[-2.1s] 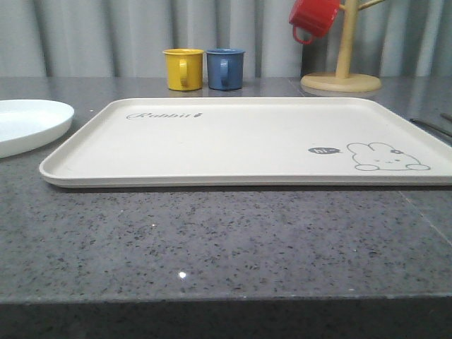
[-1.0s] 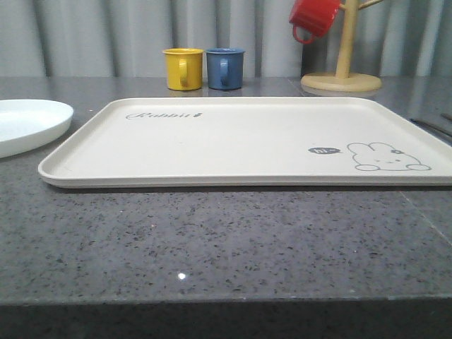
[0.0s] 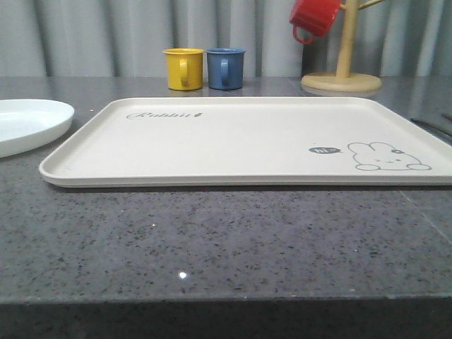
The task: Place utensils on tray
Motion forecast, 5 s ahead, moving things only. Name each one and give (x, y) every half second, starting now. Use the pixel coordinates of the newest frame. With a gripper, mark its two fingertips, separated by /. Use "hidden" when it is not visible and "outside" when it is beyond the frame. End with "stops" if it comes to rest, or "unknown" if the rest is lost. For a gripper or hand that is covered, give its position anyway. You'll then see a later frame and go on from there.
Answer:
white plate: (8, 127) (8, 127) (8, 127) (8, 127) (10, 126) (40, 123) (160, 121) (188, 133) stops
robot's left gripper: outside outside outside outside outside outside (121, 82)/(122, 81) (123, 106)/(146, 100) (104, 15)/(135, 17) outside outside

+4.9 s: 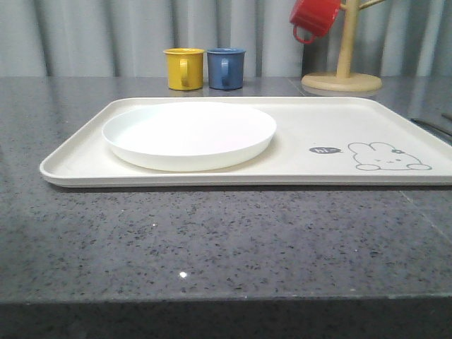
metal fork: (439, 130) (439, 130) (439, 130) (439, 130) (406, 67) (339, 107) (312, 140) stops
pair of metal chopsticks: (448, 117) (448, 117) hidden (448, 117) (448, 117) (448, 117) (448, 117) (448, 117) (448, 117) (441, 117) (413, 115)
robot's right gripper: outside outside outside outside (429, 59)/(436, 59) (321, 99)/(327, 99) (305, 123)/(316, 125) (324, 93)/(355, 92) outside outside outside

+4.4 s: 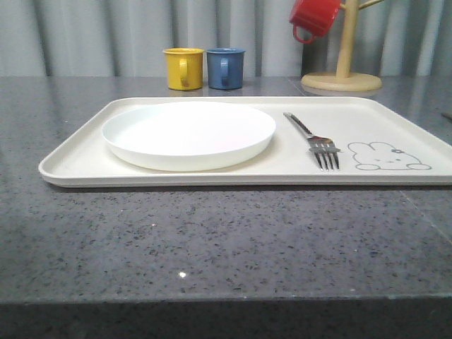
pair of metal chopsticks: (448, 117) (419, 115) (391, 113) (362, 112) (356, 135) stops
metal spoon: hidden hidden hidden hidden hidden hidden hidden hidden (438, 101) (425, 111) (405, 129)
robot's right gripper: outside outside outside (380, 112)/(393, 114) (362, 131)/(391, 137) outside outside outside outside (396, 116)/(402, 117) (376, 115)/(402, 120)

